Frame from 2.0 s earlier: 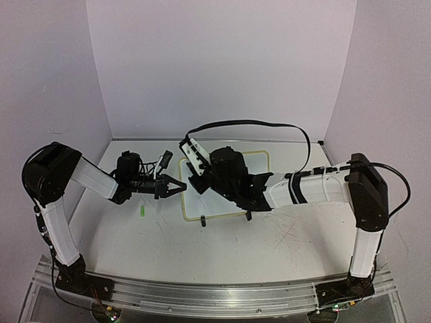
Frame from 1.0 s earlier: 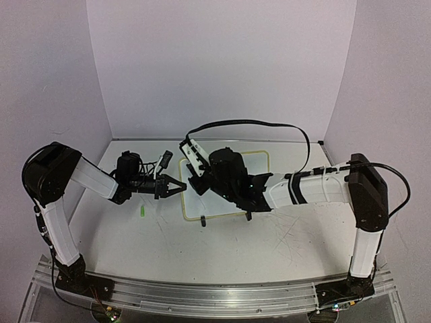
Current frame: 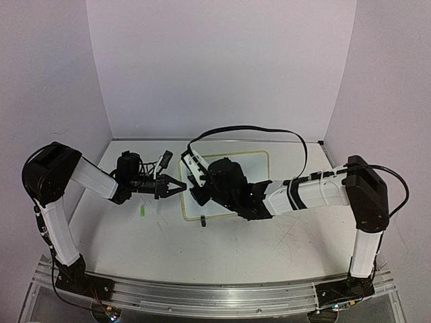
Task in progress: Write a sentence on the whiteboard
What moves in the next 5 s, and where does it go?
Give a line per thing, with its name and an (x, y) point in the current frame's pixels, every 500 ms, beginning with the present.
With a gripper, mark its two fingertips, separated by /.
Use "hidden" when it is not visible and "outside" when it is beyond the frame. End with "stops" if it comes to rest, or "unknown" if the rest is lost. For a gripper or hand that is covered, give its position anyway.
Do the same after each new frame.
green whiteboard marker: (196, 175) (198, 166) (197, 164) (195, 165) (195, 167) (195, 168) (195, 168) (195, 169) (197, 169) (201, 168) (202, 163)
right gripper: (188, 178)/(191, 176) (189, 169)/(192, 167) (188, 167)/(191, 165) (187, 168)/(190, 166) (187, 170)/(190, 168) (187, 171)/(190, 169) (187, 172)/(190, 170) (187, 172)/(190, 170) (189, 172)/(192, 170) (193, 170)/(195, 168) (194, 165)/(196, 163)

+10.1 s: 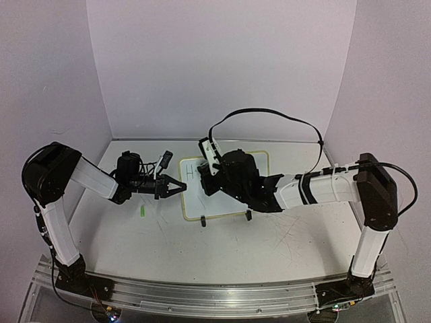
green whiteboard marker: (205, 166) (205, 168) (209, 170) (211, 172) (209, 168) (205, 164) (208, 163) (211, 163) (212, 163) (211, 164) (212, 171)
right gripper: (197, 169)/(200, 167) (197, 172)/(200, 170) (201, 173)/(203, 171) (203, 175)/(206, 173) (201, 171)/(204, 169) (198, 168)/(201, 166) (201, 167)/(203, 165) (203, 166)/(206, 164) (204, 166)/(207, 164) (204, 168)/(207, 166) (205, 174)/(208, 172)

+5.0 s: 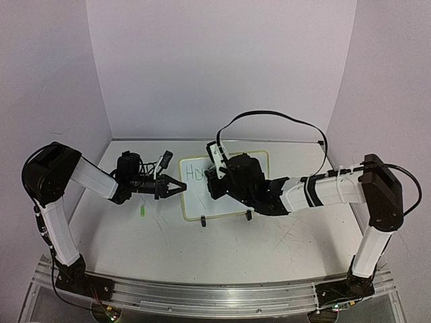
green whiteboard marker: (212, 170) (213, 176) (213, 173) (213, 166) (212, 163) (214, 164) (216, 166) (216, 168) (217, 167) (222, 162) (221, 165)
right gripper: (205, 173)/(207, 171) (205, 179)/(208, 177) (205, 176)/(208, 174) (205, 169)/(208, 167) (205, 166)/(207, 164) (207, 167)/(209, 165) (209, 169)/(212, 167) (208, 171)/(211, 169) (209, 171)/(211, 169) (215, 165)/(217, 163) (212, 169)/(215, 167)

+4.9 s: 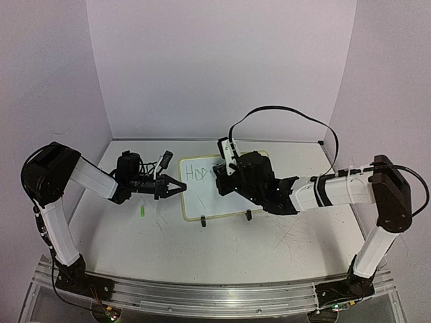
green whiteboard marker: (221, 166) (220, 165) (220, 166) (224, 166) (226, 166) (224, 164) (221, 164) (220, 165) (220, 169) (224, 171) (233, 165)
right gripper: (213, 169)/(215, 167) (211, 168)/(214, 166) (212, 169)/(214, 167) (217, 169)/(219, 167) (219, 168)/(222, 166) (216, 167)/(219, 165) (213, 167)/(216, 165) (212, 168)/(215, 166) (213, 172)/(216, 170) (217, 174)/(220, 172) (225, 168)/(228, 166)

